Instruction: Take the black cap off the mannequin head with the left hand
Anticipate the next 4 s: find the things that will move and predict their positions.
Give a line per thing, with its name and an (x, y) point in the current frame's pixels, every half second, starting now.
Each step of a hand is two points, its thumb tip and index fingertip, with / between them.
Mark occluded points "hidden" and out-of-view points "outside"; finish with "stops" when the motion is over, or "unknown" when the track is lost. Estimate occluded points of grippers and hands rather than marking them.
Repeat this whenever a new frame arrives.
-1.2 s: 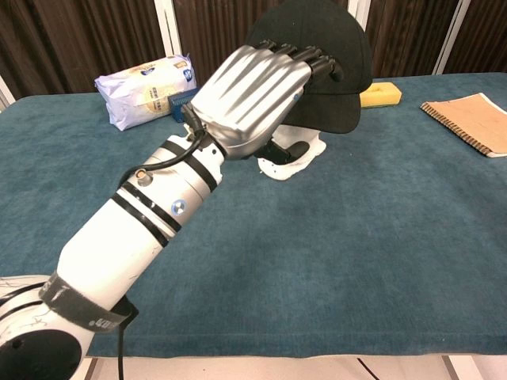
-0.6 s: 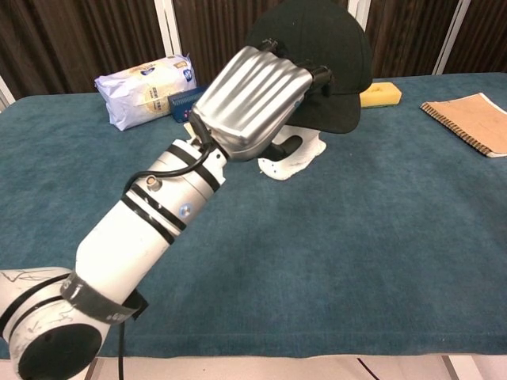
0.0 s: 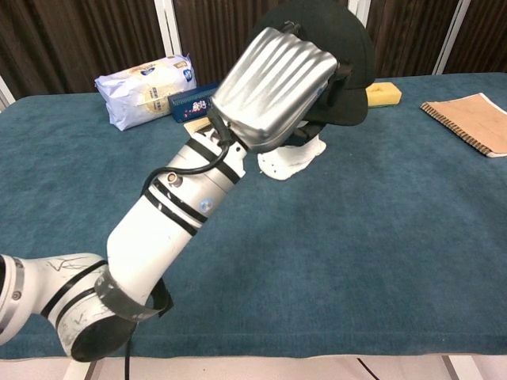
black baseball cap: (311, 59) (306, 50) (303, 30) (234, 0) (159, 23) (127, 127) (120, 172) (120, 198) (120, 198)
left robot hand: (323, 122)/(330, 102) (318, 110)/(324, 90) (315, 78)/(320, 55) outside outside (118, 158)/(122, 130) (84, 242)/(133, 163) (49, 305)/(111, 209) outside

